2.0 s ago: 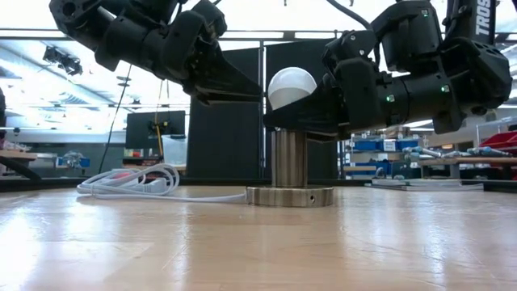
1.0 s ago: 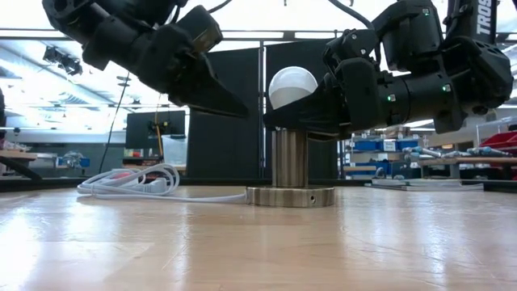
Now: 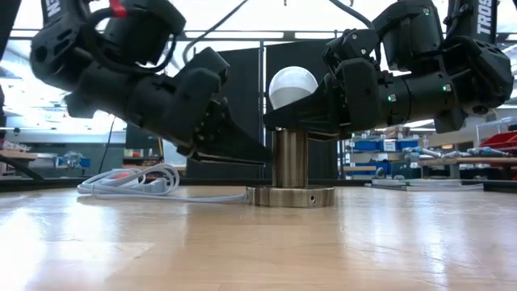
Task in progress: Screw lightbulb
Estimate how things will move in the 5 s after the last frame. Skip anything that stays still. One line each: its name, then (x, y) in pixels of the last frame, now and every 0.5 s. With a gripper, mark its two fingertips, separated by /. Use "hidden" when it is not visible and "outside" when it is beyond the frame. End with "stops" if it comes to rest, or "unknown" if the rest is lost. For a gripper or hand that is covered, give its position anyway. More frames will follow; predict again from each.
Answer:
white light bulb: (292, 101) (294, 101) (295, 101) (297, 101) (298, 100) (299, 99) (289, 98) (286, 97) (291, 96) (298, 95) (305, 93)
brushed metal lamp base with socket: (290, 174) (293, 174) (296, 174) (300, 174) stops
robot's left gripper: (267, 158)/(273, 154) (265, 161)/(272, 156) (277, 168)/(290, 165) (287, 159)/(312, 152) (291, 179)/(312, 180) (297, 182)/(312, 183) (294, 185)/(310, 187) stops
robot's right gripper: (266, 121)/(267, 127) (266, 119)/(267, 125) (266, 119)/(267, 125) (266, 119)/(267, 125) (266, 121)/(267, 126) (267, 120)/(268, 124) (271, 121)/(274, 122) (276, 112)/(278, 115) (282, 114)/(283, 117) (298, 111)/(298, 116) (298, 118)/(298, 122)

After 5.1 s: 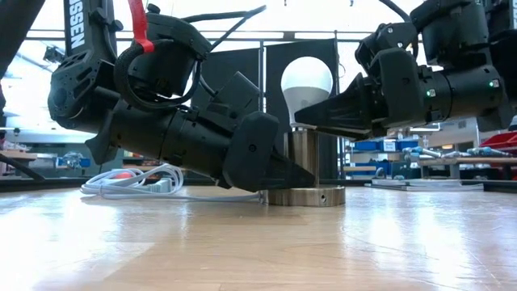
white light bulb: (306, 93) (284, 102) (287, 97) (287, 97) (285, 95) (284, 94) (283, 92) (286, 93) (290, 93) (296, 82) (304, 75)
robot's right gripper: (298, 119)/(298, 124) (300, 124)/(299, 128) (305, 100)/(305, 107) (295, 101)/(295, 108) (284, 107)/(284, 114) (282, 104)/(281, 110) (287, 114)/(285, 119) (276, 116)/(272, 123) (271, 114)/(270, 119) (282, 108)/(281, 113) (284, 102)/(284, 108)

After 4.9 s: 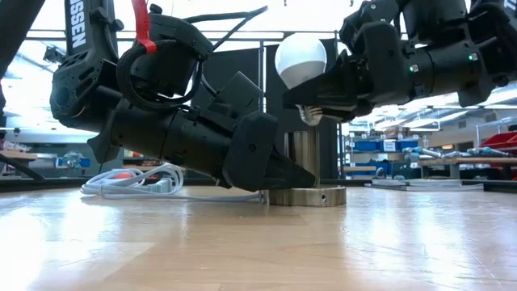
white light bulb: (303, 72) (307, 85) (295, 92) (284, 98) (286, 97) (289, 95) (291, 94) (290, 93) (288, 91) (280, 91) (273, 91)
brushed metal lamp base with socket: (303, 174) (303, 174) (303, 174) (303, 174) (304, 174) (305, 174) (304, 174) (299, 174) (293, 174) (282, 174) (271, 174)
robot's left gripper: (294, 189)/(309, 192) (294, 189)/(309, 191) (294, 189)/(309, 191) (294, 189)/(309, 191) (294, 189)/(309, 192) (298, 191)/(312, 195) (296, 191)/(313, 195) (296, 178)/(313, 185) (293, 178)/(307, 186) (265, 167)/(274, 171) (265, 164)/(273, 167)
robot's right gripper: (284, 97)/(284, 103) (283, 114)/(286, 117) (283, 122)/(286, 123) (282, 115)/(285, 116) (281, 114)/(283, 117) (279, 125)/(280, 126) (279, 126)/(280, 127) (279, 126)/(280, 127) (280, 131)/(281, 133) (280, 130)/(281, 132) (280, 127)/(280, 131)

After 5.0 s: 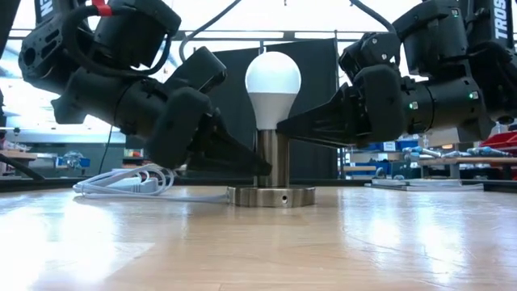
white light bulb: (273, 91) (267, 89) (257, 94) (257, 93) (265, 91) (268, 91) (270, 91) (270, 91) (266, 92) stops
robot's left gripper: (265, 164)/(273, 167) (263, 159)/(273, 162) (260, 138)/(268, 137) (244, 112)/(244, 104) (256, 97)/(257, 92) (257, 105)/(257, 100) (253, 110)/(254, 108) (251, 113)/(253, 111) (246, 119)/(247, 119) (251, 114)/(251, 107) (249, 114)/(252, 111)
robot's right gripper: (280, 127)/(280, 131) (281, 122)/(281, 126) (280, 121)/(280, 126) (281, 122)/(281, 127) (281, 114)/(281, 120) (286, 113)/(284, 121) (289, 107)/(287, 118) (295, 101)/(290, 115) (285, 107)/(286, 118) (282, 100)/(280, 113) (290, 92)/(285, 108)

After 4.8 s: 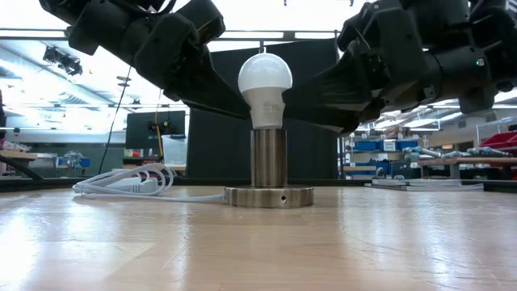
brushed metal lamp base with socket: (269, 174) (270, 175) (270, 175) (270, 175) (270, 175) (270, 175) (270, 175) (273, 175) (280, 175) (288, 175) (277, 174)
robot's left gripper: (250, 114)/(252, 109) (248, 115)/(251, 113) (239, 125)/(239, 124) (224, 127)/(214, 121) (211, 95)/(205, 88) (223, 102)/(225, 99) (235, 104)/(242, 104) (242, 107)/(248, 106) (248, 99)/(256, 100) (259, 106)/(266, 105) (265, 105)/(269, 106)
robot's right gripper: (286, 96)/(283, 111) (292, 92)/(287, 109) (287, 103)/(286, 117) (293, 107)/(292, 117) (294, 102)/(295, 114) (288, 74)/(291, 89) (279, 31)/(277, 52) (277, 52)/(276, 70) (275, 60)/(275, 77) (277, 72)/(277, 88) (281, 76)/(282, 92)

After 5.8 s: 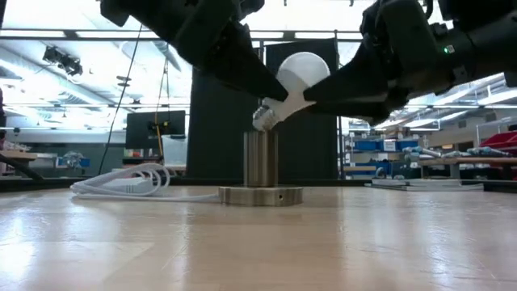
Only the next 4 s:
white light bulb: (293, 88) (278, 78) (267, 82) (263, 82) (261, 84) (261, 93) (262, 100) stops
robot's left gripper: (284, 95)/(288, 92) (272, 104)/(275, 105) (257, 96)/(258, 98) (256, 93)/(258, 95) (250, 91)/(251, 91) (247, 96)/(247, 96) (242, 120)/(241, 122) (239, 118)/(239, 121) (230, 127)/(229, 128)
robot's right gripper: (305, 96)/(308, 108) (287, 80)/(289, 93) (276, 78)/(279, 90) (273, 76)/(275, 89) (274, 77)/(274, 91) (275, 85)/(275, 100) (280, 104)/(280, 116) (284, 117)/(284, 127) (286, 125)/(284, 135)

